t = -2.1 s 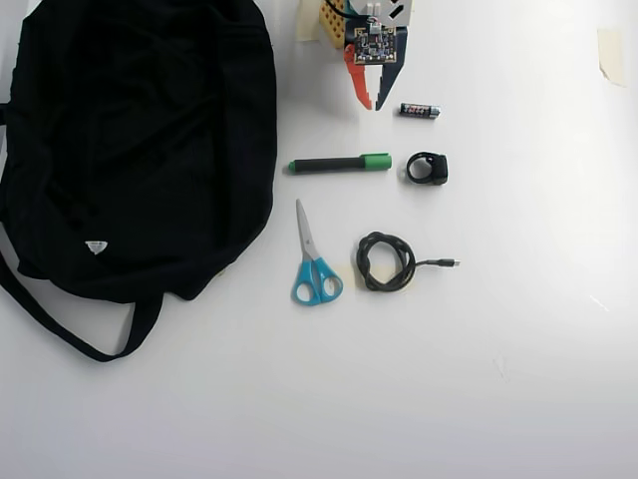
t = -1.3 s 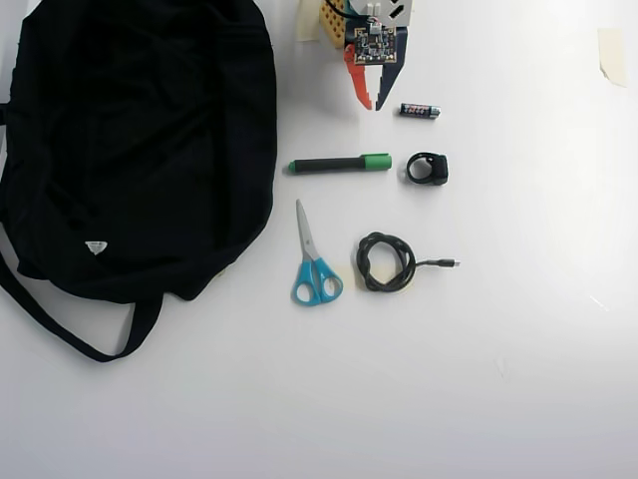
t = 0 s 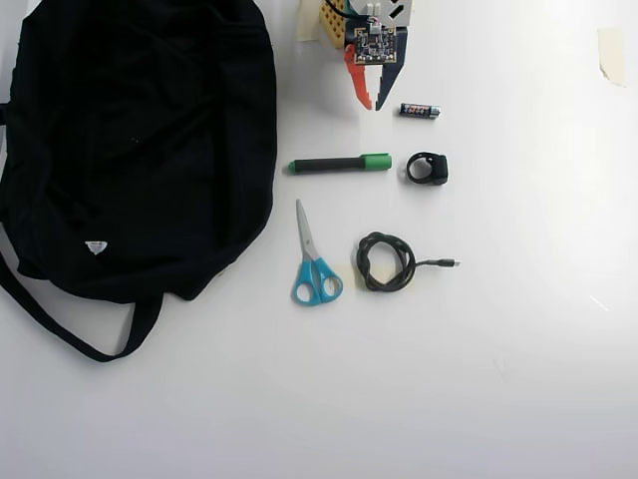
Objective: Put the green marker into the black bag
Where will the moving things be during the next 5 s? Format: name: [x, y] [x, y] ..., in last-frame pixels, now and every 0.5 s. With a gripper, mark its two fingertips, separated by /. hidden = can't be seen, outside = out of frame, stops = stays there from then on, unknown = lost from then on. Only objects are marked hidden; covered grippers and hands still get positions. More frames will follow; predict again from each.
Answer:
gripper: [378, 111]/[378, 111] [378, 111]/[378, 111] [383, 128]/[383, 129] [402, 164]/[402, 164] [401, 230]/[400, 230] [397, 266]/[397, 266] [394, 270]/[394, 270] [383, 246]/[383, 247] [373, 172]/[373, 172] [372, 137]/[372, 137] [372, 136]/[372, 136]

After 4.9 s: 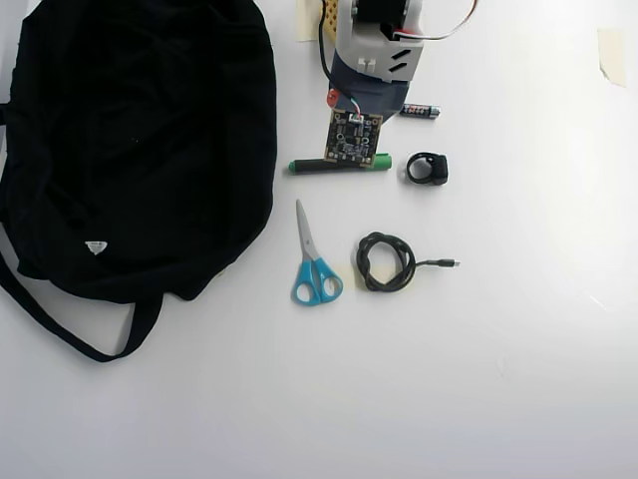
gripper: [372, 136]/[372, 136] [378, 136]/[378, 136] [359, 127]/[359, 127] [346, 129]/[346, 129] [345, 145]/[337, 166] [354, 146]/[345, 176] [357, 144]/[351, 174] [356, 153]/[353, 184] [355, 156]/[353, 186] [349, 158]/[347, 188] [347, 161]/[345, 178]

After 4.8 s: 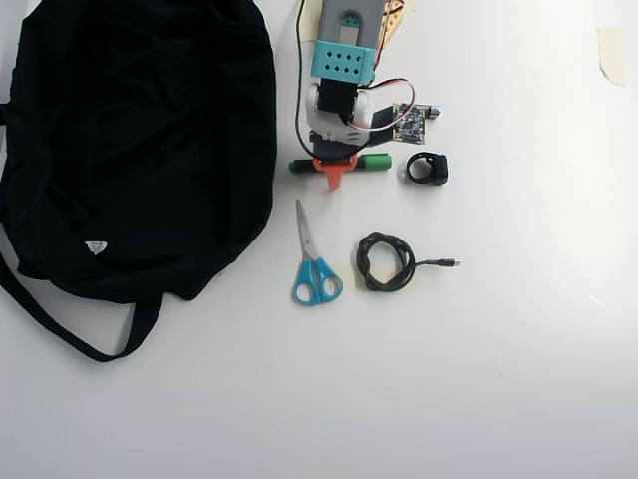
green marker: [340, 164] [340, 160] [340, 156] [340, 156] [341, 148] [341, 149] [340, 153] [306, 144] [263, 132] [221, 119] [187, 121]
gripper: [348, 160]/[345, 182] [347, 160]/[346, 171] [347, 160]/[347, 166] [347, 160]/[347, 166] [348, 149]/[348, 155] [348, 154]/[347, 160] [348, 155]/[347, 161] [351, 156]/[347, 161] [331, 155]/[325, 158] [276, 149]/[268, 149] [196, 127]/[189, 124]

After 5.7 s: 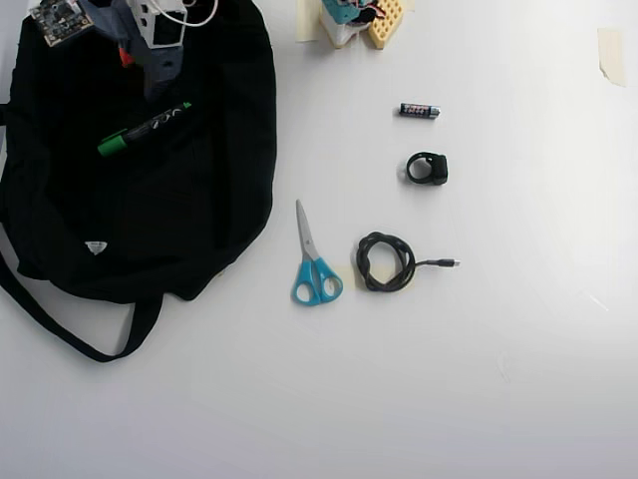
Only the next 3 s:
gripper: [180, 145]/[155, 133] [354, 124]/[353, 124] [368, 114]/[367, 114] stops

